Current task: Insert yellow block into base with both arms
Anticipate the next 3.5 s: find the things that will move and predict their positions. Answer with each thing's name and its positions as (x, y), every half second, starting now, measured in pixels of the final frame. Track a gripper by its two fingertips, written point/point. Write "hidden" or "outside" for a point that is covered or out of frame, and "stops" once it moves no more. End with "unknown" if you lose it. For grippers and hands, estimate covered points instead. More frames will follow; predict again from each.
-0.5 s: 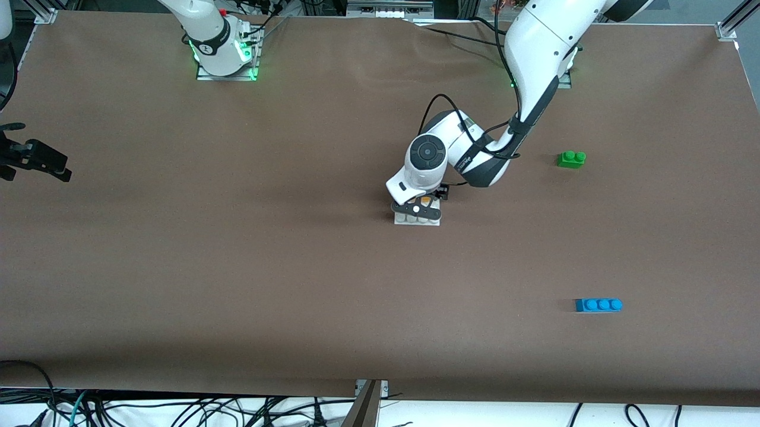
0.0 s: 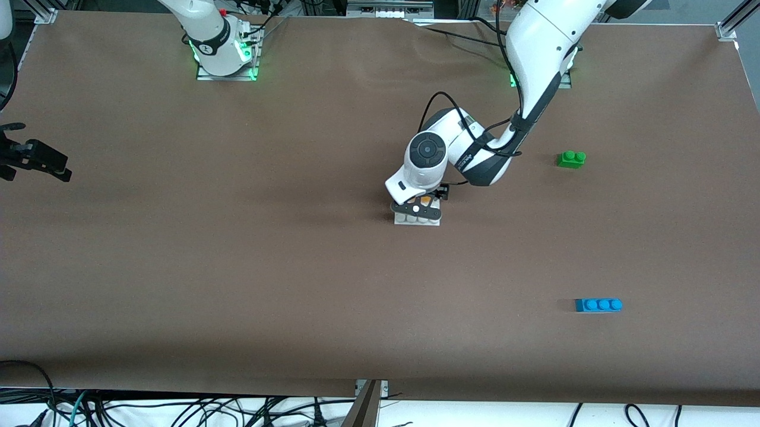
robot's left gripper: (404, 191)/(434, 196) (410, 187)/(443, 191) (441, 193)/(480, 194) (526, 215)/(571, 213) (604, 198)/(651, 197) (598, 178)/(643, 179) (603, 173)/(649, 173) (606, 171)/(652, 171)

